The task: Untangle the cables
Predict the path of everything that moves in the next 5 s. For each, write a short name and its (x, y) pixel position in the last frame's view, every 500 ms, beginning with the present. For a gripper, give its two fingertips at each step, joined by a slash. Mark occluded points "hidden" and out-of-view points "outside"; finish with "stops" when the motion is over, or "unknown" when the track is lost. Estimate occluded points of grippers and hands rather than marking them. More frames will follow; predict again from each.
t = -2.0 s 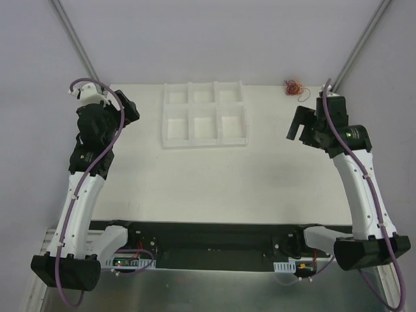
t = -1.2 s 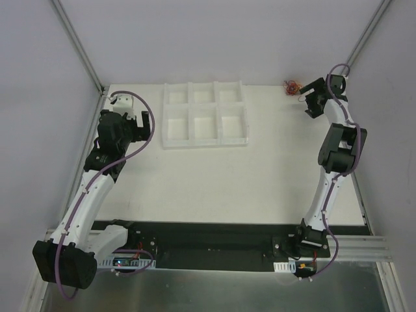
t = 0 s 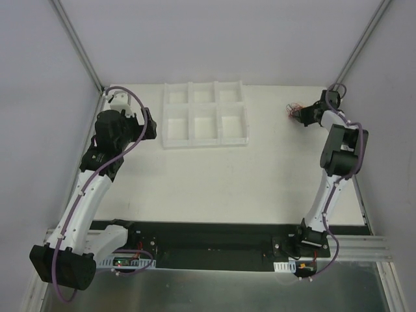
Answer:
short red cable: (296, 111) (245, 171) (220, 187) (220, 187) (220, 187) (221, 187) (221, 187) (221, 187) (250, 176) (249, 172) (241, 176)
dark blue cable: (297, 112) (245, 174) (219, 186) (220, 186) (220, 186) (220, 186) (220, 186) (220, 186) (243, 187) (254, 184) (241, 181)
long red cable: (295, 111) (245, 173) (220, 189) (220, 189) (220, 189) (221, 189) (221, 189) (221, 189) (244, 185) (250, 182) (238, 179)
dark brown cable: (295, 111) (245, 173) (220, 189) (220, 189) (220, 189) (220, 189) (220, 189) (221, 189) (244, 185) (249, 182) (238, 179)
yellow-orange cable: (296, 111) (246, 171) (219, 186) (219, 186) (220, 185) (220, 186) (220, 186) (221, 186) (245, 182) (250, 181) (240, 178)
purple cable: (295, 112) (245, 174) (220, 190) (220, 190) (220, 190) (221, 190) (221, 190) (221, 190) (243, 186) (248, 183) (237, 181)
robot's left gripper: (129, 125)/(154, 123) (152, 156)/(170, 147) (173, 180)/(190, 177) (193, 183)/(210, 189) (211, 190)/(218, 193) (212, 189)/(216, 191) (212, 184)/(216, 185) (214, 187)/(214, 187) (175, 161)/(176, 161) (176, 150)/(194, 154) (200, 164)/(209, 165)
robot's right gripper: (293, 116)/(293, 116) (251, 183)/(251, 183) (223, 187)/(233, 186) (228, 178)/(236, 181) (225, 186)/(230, 188) (224, 183)/(228, 184) (222, 181)/(226, 182) (224, 183)/(225, 183) (269, 171)/(269, 171) (249, 156)/(249, 156) (240, 171)/(240, 171)

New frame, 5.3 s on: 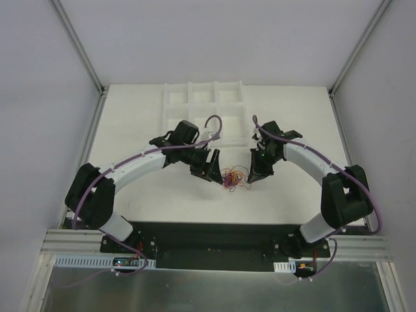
short red cable: (237, 178) (238, 177) (241, 175) (264, 166) (289, 168) (263, 170) (249, 150) (244, 114) (236, 113) (231, 119) (233, 124)
dark blue cable: (233, 179) (234, 179) (225, 179) (194, 165) (161, 161) (164, 180) (166, 188) stops
long red cable: (232, 178) (232, 179) (222, 178) (189, 163) (159, 158) (162, 180) (164, 189) stops
dark brown cable: (231, 178) (232, 179) (222, 177) (189, 163) (159, 158) (162, 180) (164, 189) stops
yellow-orange cable: (234, 177) (234, 177) (224, 176) (191, 162) (160, 156) (164, 177) (165, 186) stops
purple cable: (231, 179) (232, 180) (221, 178) (189, 163) (159, 158) (163, 181) (164, 190) stops
robot's left gripper: (212, 179)/(223, 181) (220, 179)/(227, 180) (225, 177)/(226, 177) (187, 153)/(188, 154) (150, 149)/(151, 149) (159, 171)/(167, 171) (174, 181)/(189, 179) (165, 172)/(188, 168) (144, 156)/(169, 151) (146, 146)/(172, 150) (142, 146)/(168, 153)
robot's right gripper: (249, 181)/(249, 181) (250, 178)/(250, 178) (253, 178)/(253, 178) (298, 162)/(298, 162) (314, 164)/(314, 164) (268, 161)/(268, 161) (260, 151)/(260, 151) (257, 104)/(257, 104) (246, 96)/(246, 96) (235, 112)/(235, 112) (243, 118)/(243, 118)

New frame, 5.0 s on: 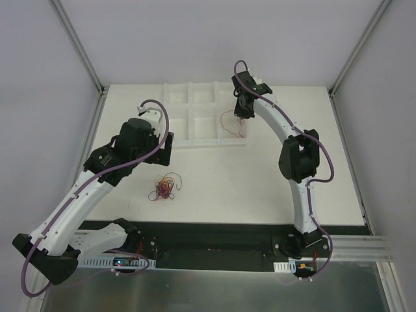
dark blue cable: (166, 188) (166, 188) (167, 190) (171, 196) (182, 205) (190, 213) (193, 215) (193, 215) (199, 200) (211, 171) (226, 137)
long red cable: (164, 189) (164, 189) (166, 191) (171, 198) (181, 208) (188, 215) (191, 217) (191, 217) (192, 213) (194, 203) (193, 191)
dark brown cable: (164, 189) (164, 189) (166, 191) (171, 198) (181, 208) (188, 215) (190, 218) (190, 218) (191, 213) (193, 202) (194, 189)
yellow-orange cable: (165, 186) (165, 186) (167, 188) (171, 195) (183, 205) (191, 212) (194, 215) (194, 215) (195, 212) (196, 204) (194, 194)
purple cable: (164, 190) (164, 190) (166, 193) (171, 199) (181, 209) (187, 216) (190, 219) (190, 219) (190, 213) (192, 202) (192, 189)
robot's left gripper: (142, 146)/(169, 153) (143, 146)/(169, 154) (149, 155)/(174, 155) (160, 183)/(176, 179) (197, 197)/(210, 200) (177, 192)/(193, 193) (176, 211)/(192, 210) (177, 212)/(191, 211) (177, 210)/(195, 208) (186, 199)/(202, 197) (180, 195)/(195, 191)
robot's right gripper: (242, 117)/(242, 117) (235, 118)/(235, 118) (237, 128)/(248, 130) (243, 161)/(254, 161) (239, 167)/(249, 168) (221, 183)/(229, 182) (205, 201)/(208, 200) (205, 209)/(209, 207) (214, 196)/(214, 196) (235, 137)/(235, 137) (271, 76)/(271, 76)

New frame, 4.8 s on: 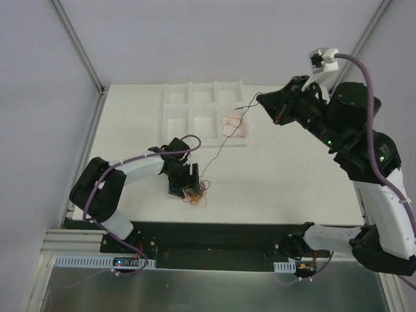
dark blue cable: (222, 146) (233, 121) (271, 102) (260, 101) (236, 98) (217, 85) (223, 73) (212, 72) (210, 89) (208, 105) (205, 120)
long red cable: (195, 194) (189, 187) (177, 179) (172, 179) (170, 178) stops
dark brown cable: (196, 191) (190, 184) (178, 176) (173, 176) (169, 176) stops
yellow-orange cable: (196, 197) (189, 189) (180, 182) (176, 180) (174, 177) stops
purple cable: (194, 191) (189, 184) (176, 177) (171, 176) (168, 177) stops
robot's left gripper: (183, 196)/(199, 193) (175, 191)/(191, 187) (163, 187)/(178, 178) (144, 181)/(160, 171) (144, 171)/(159, 161) (154, 183)/(170, 173) (158, 185)/(175, 179) stops
robot's right gripper: (259, 95)/(259, 95) (286, 56)/(286, 56) (326, 44)/(326, 44) (308, 62)/(308, 62) (268, 65)/(268, 65) (238, 25)/(238, 25) (234, 10)/(234, 10) (231, 1)/(231, 1) (217, 21)/(217, 21) (206, 72)/(206, 72) (202, 102)/(202, 102)

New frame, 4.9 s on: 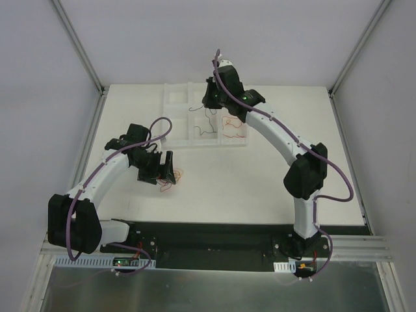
dark blue cable: (205, 119) (205, 120) (204, 121) (204, 122) (204, 126) (208, 128) stops
long red cable: (169, 178) (169, 178) (169, 178) (169, 178) (169, 178) (169, 178) (172, 178) (218, 190) (220, 190) (220, 190) (220, 187)
dark brown cable: (167, 176) (167, 176) (167, 176) (167, 176) (167, 176) (167, 176) (170, 175) (218, 187) (220, 187) (218, 188) (217, 185)
yellow-orange cable: (173, 176) (173, 176) (173, 176) (173, 176) (173, 176) (173, 176) (175, 176) (221, 189) (223, 190) (222, 190) (222, 186)
purple cable: (166, 177) (166, 177) (166, 177) (166, 177) (166, 177) (166, 177) (170, 176) (217, 187) (219, 188) (217, 188) (216, 185)
robot's left gripper: (157, 182)/(175, 182) (157, 183)/(175, 182) (157, 183)/(175, 182) (157, 182)/(175, 182) (157, 182)/(175, 182) (153, 182)/(171, 180) (166, 179)/(180, 175) (192, 181)/(209, 180) (205, 180)/(217, 179) (213, 181)/(225, 181) (213, 188)/(220, 188)
robot's right gripper: (204, 101)/(204, 101) (178, 124)/(178, 124) (211, 113)/(211, 113) (208, 107)/(208, 107) (208, 118)/(208, 118) (202, 121)/(215, 119) (226, 154)/(241, 150) (232, 180)/(243, 178) (230, 189)/(237, 188) (231, 187)/(231, 187) (230, 181)/(230, 181)

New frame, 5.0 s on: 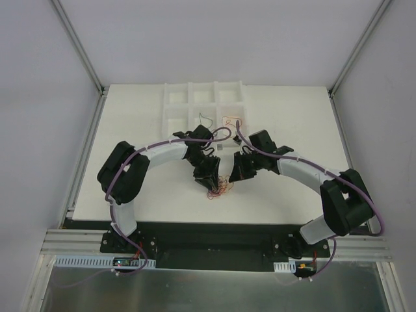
long red cable: (220, 187) (227, 183) (243, 179) (239, 179) (233, 179) (233, 178) (234, 177) (242, 173) (265, 173) (279, 173) (291, 173)
dark brown cable: (216, 185) (218, 184) (237, 176) (233, 176) (229, 176) (229, 176) (222, 176) (183, 168) (176, 169) (166, 166) (155, 161)
yellow-orange cable: (222, 186) (225, 185) (242, 181) (238, 180) (234, 180) (234, 179) (231, 179) (204, 166) (183, 166) (169, 166) (158, 164)
purple cable: (216, 185) (220, 182) (236, 176) (233, 176) (229, 176) (229, 176) (227, 176) (226, 178) (265, 181) (280, 181) (284, 181)
robot's left gripper: (213, 189)/(218, 189) (202, 196)/(203, 196) (189, 180)/(190, 181) (208, 175)/(222, 174) (211, 173)/(222, 171) (210, 182)/(217, 181) (204, 180)/(205, 180) (141, 162)/(142, 161) (111, 160)/(112, 160) (95, 160)/(96, 159) (120, 148)/(122, 147)
robot's right gripper: (230, 181)/(230, 181) (244, 174)/(244, 174) (260, 174)/(261, 174) (243, 173)/(243, 173) (240, 175)/(240, 175) (243, 173)/(243, 173) (253, 171)/(253, 171) (294, 164)/(294, 164) (318, 162)/(318, 162) (328, 165)/(328, 165) (298, 160)/(302, 160)

